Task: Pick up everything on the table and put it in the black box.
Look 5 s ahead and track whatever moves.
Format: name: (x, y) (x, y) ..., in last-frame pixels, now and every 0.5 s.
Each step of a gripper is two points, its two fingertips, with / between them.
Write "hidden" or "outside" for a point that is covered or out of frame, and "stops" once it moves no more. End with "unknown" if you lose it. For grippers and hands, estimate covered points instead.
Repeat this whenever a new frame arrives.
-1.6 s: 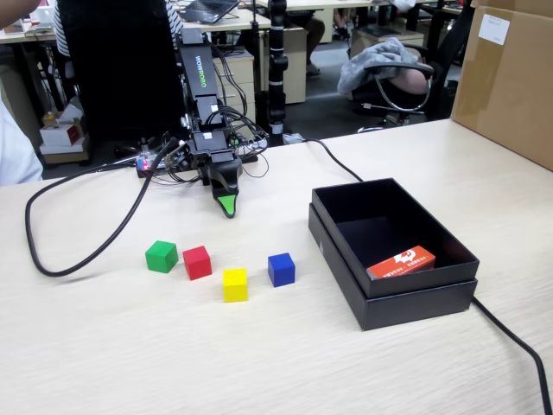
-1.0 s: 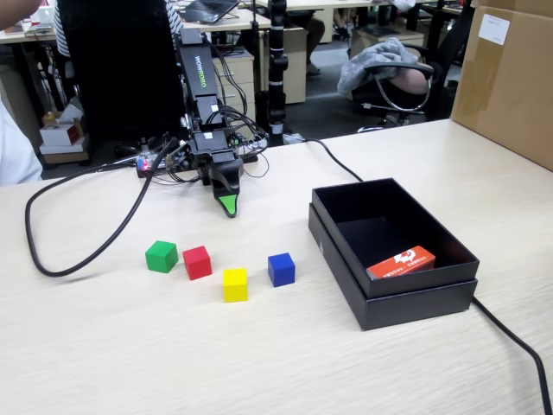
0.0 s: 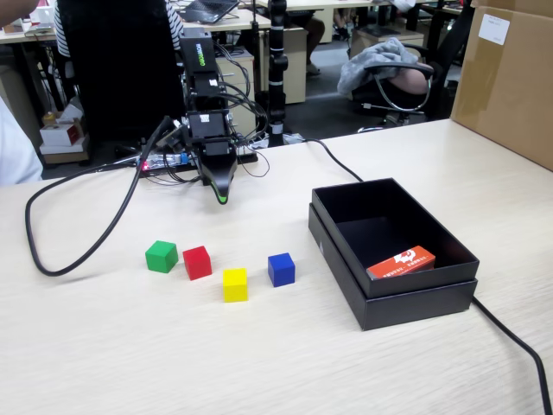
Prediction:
green cube: (162, 257) (162, 257) (162, 257) (162, 257) (162, 253) (200, 216) (290, 177) (371, 201) (354, 229) stops
black robot gripper: (223, 203)/(223, 198) (191, 213)/(178, 219) (160, 222)/(132, 239) (165, 239)/(142, 260) (167, 249)/(149, 268) (198, 217)/(194, 226) (280, 178)/(294, 184) (359, 201)/(379, 209) (341, 226)/(367, 242) (337, 195)/(373, 194) (273, 190)/(293, 192)

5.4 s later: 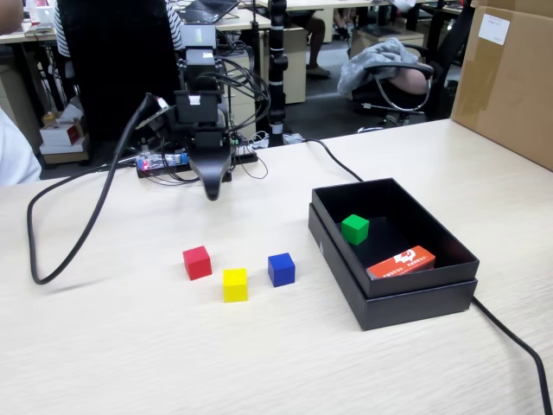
red cube: (197, 263) (197, 263) (197, 263) (207, 232) (242, 193) (340, 167) (370, 202) (373, 215) (383, 220) stops
black robot gripper: (211, 192)/(213, 200) (197, 233)/(193, 252) (198, 257)/(194, 280) (204, 234)/(204, 249) (233, 201)/(241, 208) (328, 175)/(347, 180) (355, 204)/(380, 215) (344, 207)/(377, 217) (299, 182)/(320, 179) (226, 195)/(231, 205) (231, 224)/(235, 243)

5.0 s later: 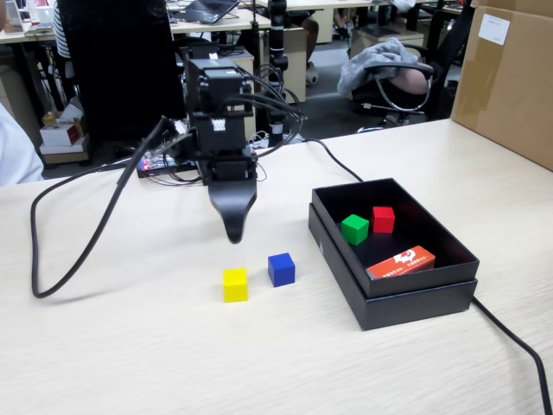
yellow cube: (235, 284) (235, 284) (235, 284) (243, 262) (288, 185) (355, 173) (368, 205) (370, 210) stops
black robot gripper: (231, 224)/(235, 243) (233, 267)/(235, 293) (231, 279)/(231, 310) (239, 265)/(242, 283) (281, 192)/(294, 201) (346, 179)/(367, 186) (357, 204)/(381, 214) (346, 200)/(378, 202) (290, 190)/(309, 192) (261, 202)/(273, 209) (273, 248)/(286, 268)

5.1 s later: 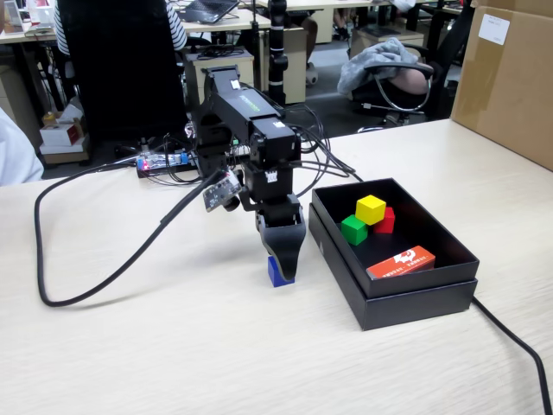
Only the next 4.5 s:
blue cube: (281, 270) (279, 265) (327, 180) (349, 201) (353, 210) (347, 217) stops
black robot gripper: (276, 258)/(289, 280) (276, 264)/(283, 281) (320, 182)/(338, 190) (342, 201)/(361, 212) (346, 204)/(372, 216) (320, 183)/(348, 184) (278, 162)/(292, 150) (259, 188)/(264, 180) (243, 209)/(242, 205) (243, 212)/(242, 208)

